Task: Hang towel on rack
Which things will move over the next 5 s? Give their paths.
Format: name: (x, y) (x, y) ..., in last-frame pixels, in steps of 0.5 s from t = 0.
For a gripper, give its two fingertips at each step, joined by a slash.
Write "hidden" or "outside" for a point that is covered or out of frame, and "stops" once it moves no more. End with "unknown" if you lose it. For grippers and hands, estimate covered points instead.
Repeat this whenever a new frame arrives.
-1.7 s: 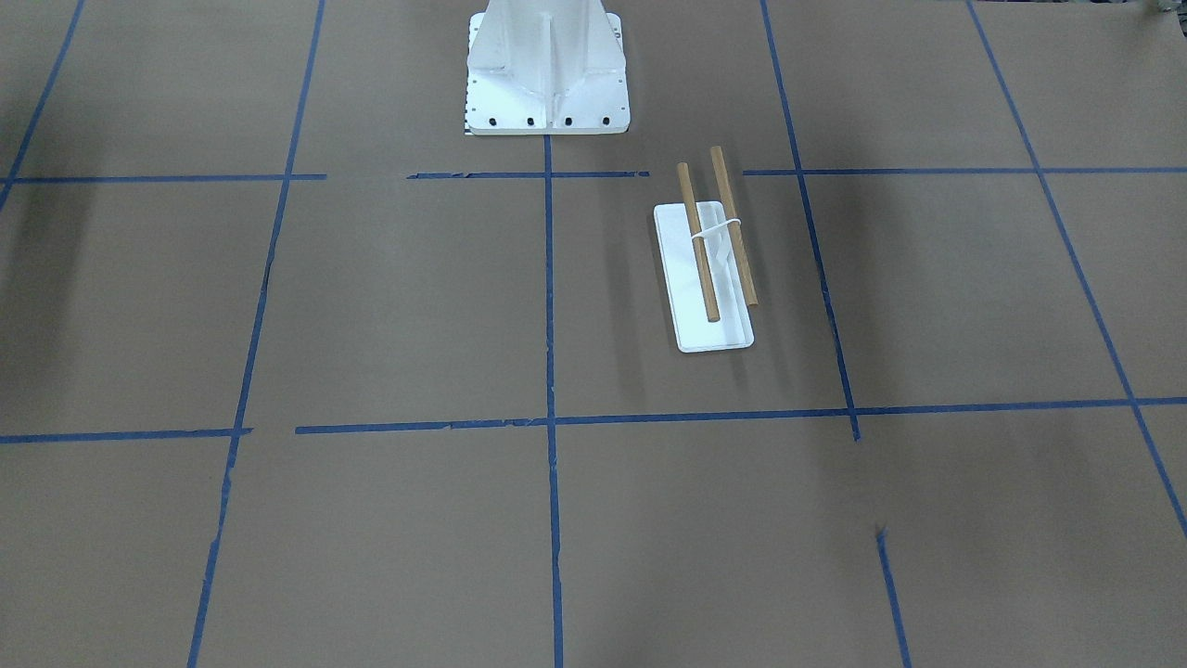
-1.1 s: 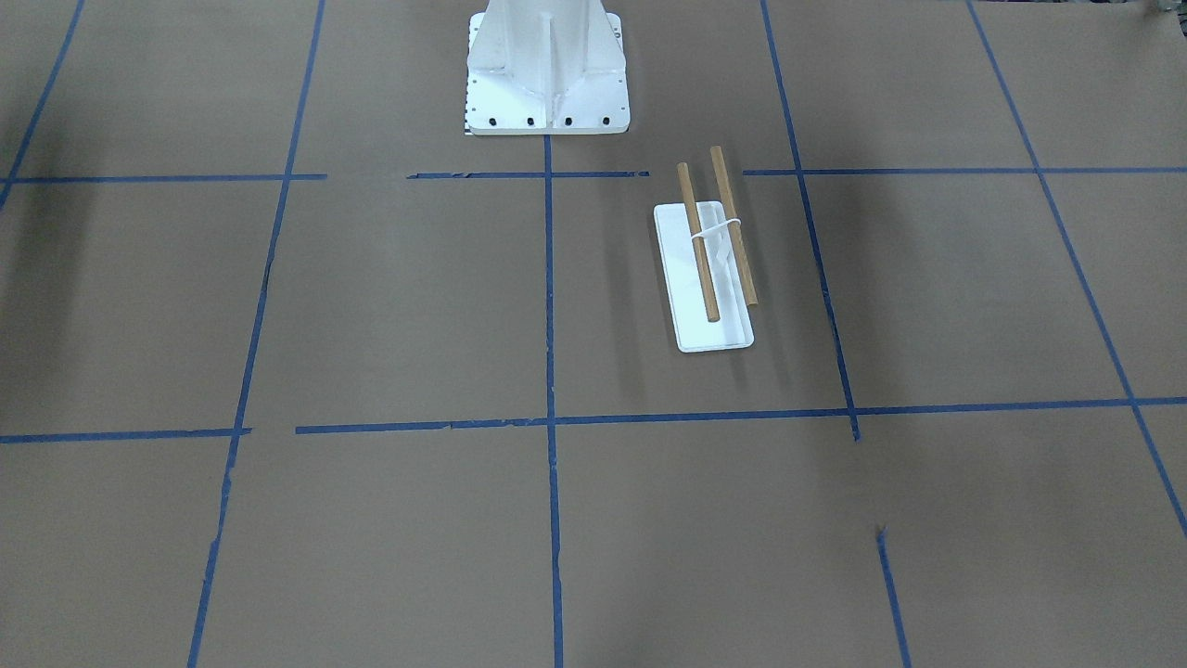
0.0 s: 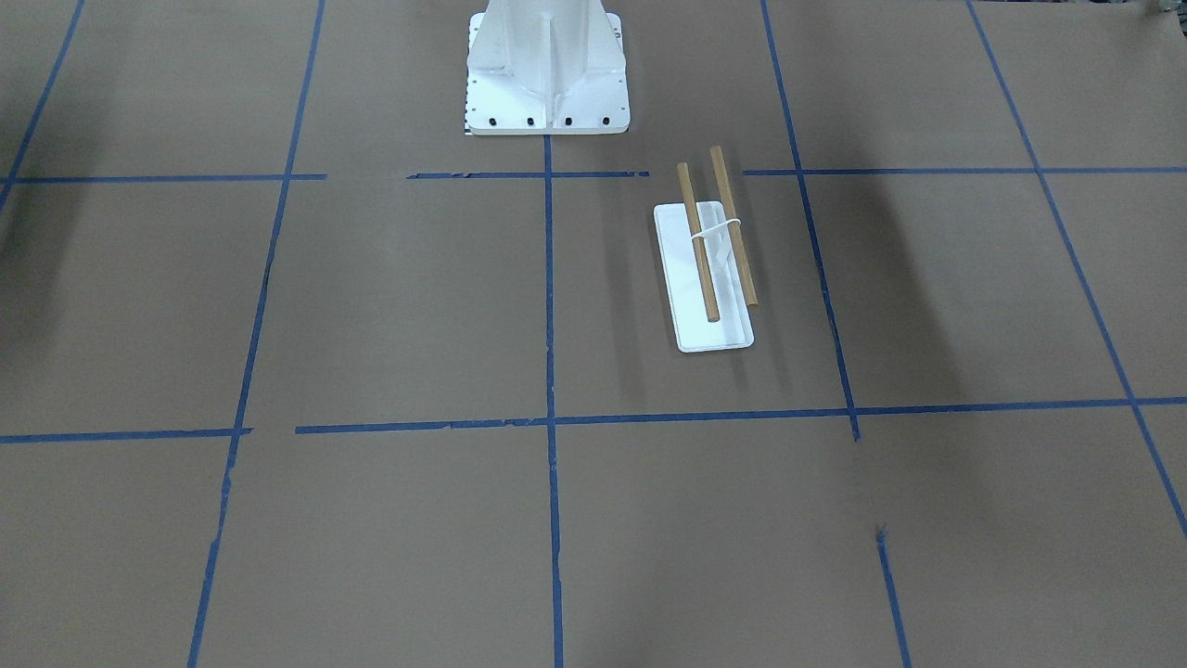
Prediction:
purple towel: hidden hidden hidden hidden hidden hidden hidden (53, 401) (234, 406) (345, 374) (414, 334)
robot's left gripper: outside outside outside outside outside outside outside outside/(1146, 295) (1080, 361)/(1004, 330) (813, 347)/(759, 339) (675, 352)/(631, 360)
robot's right gripper: outside outside outside outside outside outside outside (6, 403)/(4, 404) (184, 376)/(183, 377) (305, 323)/(304, 324) (444, 259)/(443, 260)

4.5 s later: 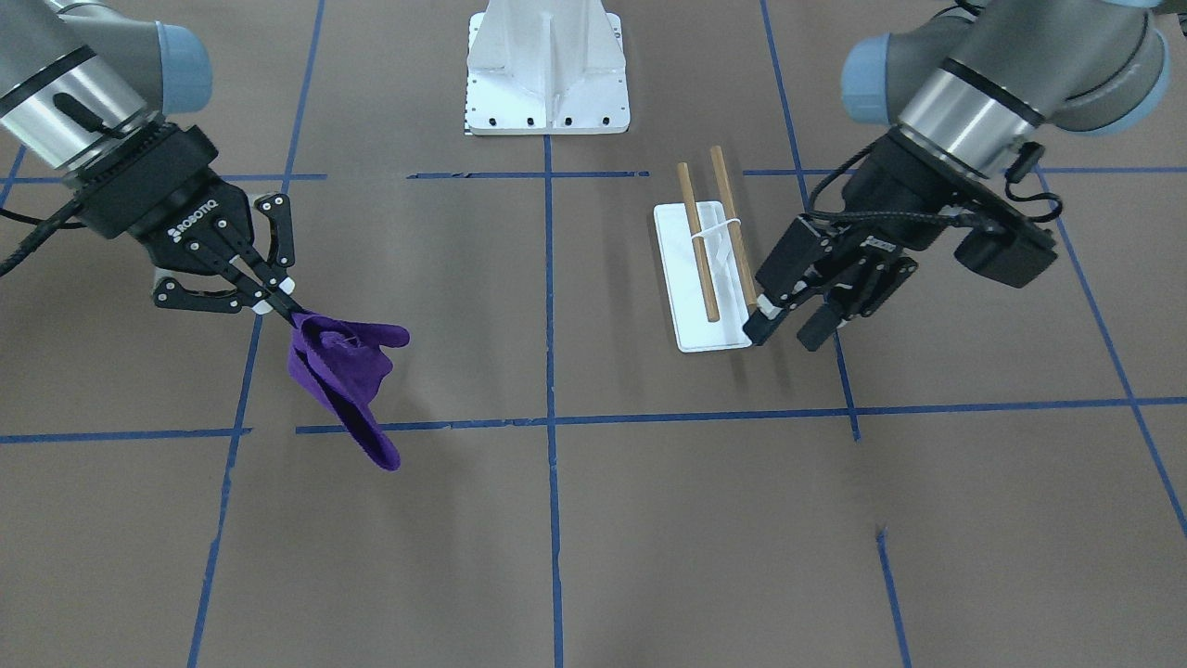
purple towel: (345, 375) (413, 334) (481, 294) (517, 276) (515, 284) (515, 287) (519, 285) (522, 283) (529, 285) (537, 288) (553, 292)
robot's left gripper: (815, 347)/(760, 339) (676, 352)/(632, 360) (618, 336)/(583, 345) (609, 307)/(573, 316) (610, 300)/(574, 310) (606, 299)/(571, 310) (606, 295)/(571, 305) (606, 294)/(570, 304) (607, 299)/(574, 309) (587, 302)/(586, 302) (595, 289)/(594, 289)
robot's right gripper: (304, 323)/(303, 324) (443, 260)/(442, 261) (504, 224)/(503, 225) (498, 231)/(497, 232) (487, 244)/(486, 245) (489, 239)/(488, 240) (494, 237)/(493, 238) (499, 232)/(498, 233) (505, 226)/(504, 226) (502, 227)/(501, 228) (511, 217)/(491, 235)

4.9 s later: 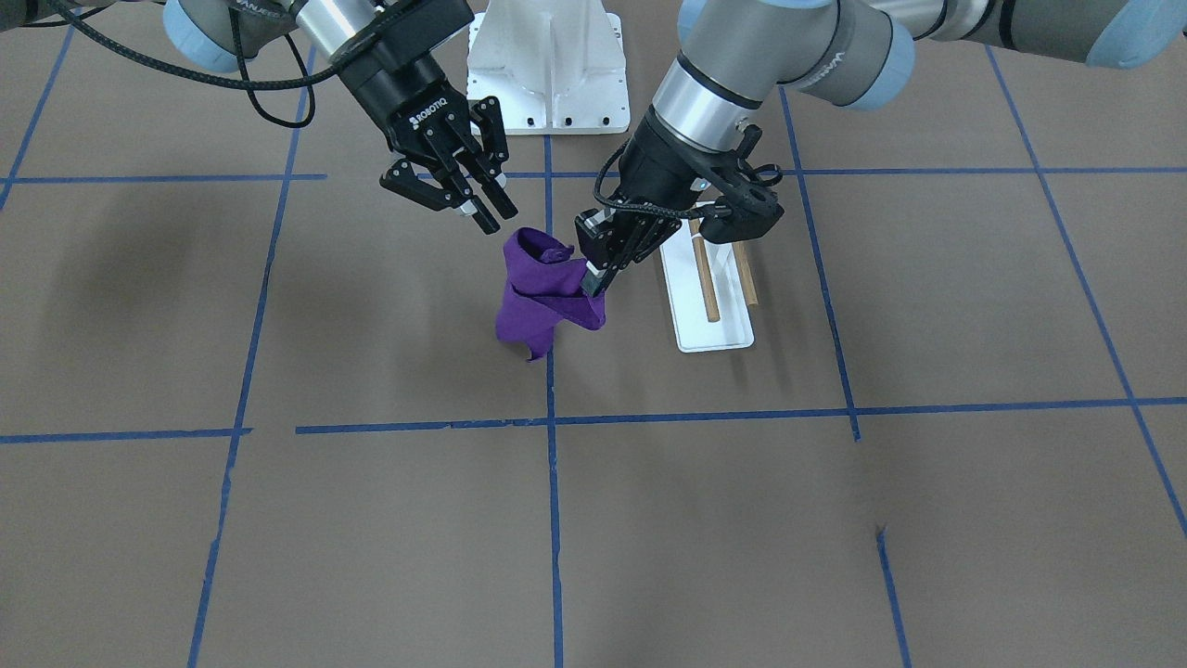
purple towel: (543, 291) (600, 295) (657, 298) (706, 299) (722, 290) (714, 295) stops
robot's left gripper: (592, 292)/(591, 292) (634, 277)/(633, 277) (728, 265)/(727, 265) (805, 259)/(803, 259) (823, 271)/(822, 271) (831, 287)/(815, 283) (956, 313)/(887, 295) outside/(1101, 297) outside outside outside
robot's right gripper: (508, 222)/(500, 229) (479, 227)/(417, 273) (352, 282)/(265, 324) (244, 340)/(147, 379) (163, 371)/(61, 414) (108, 376)/(3, 421) outside outside outside outside outside

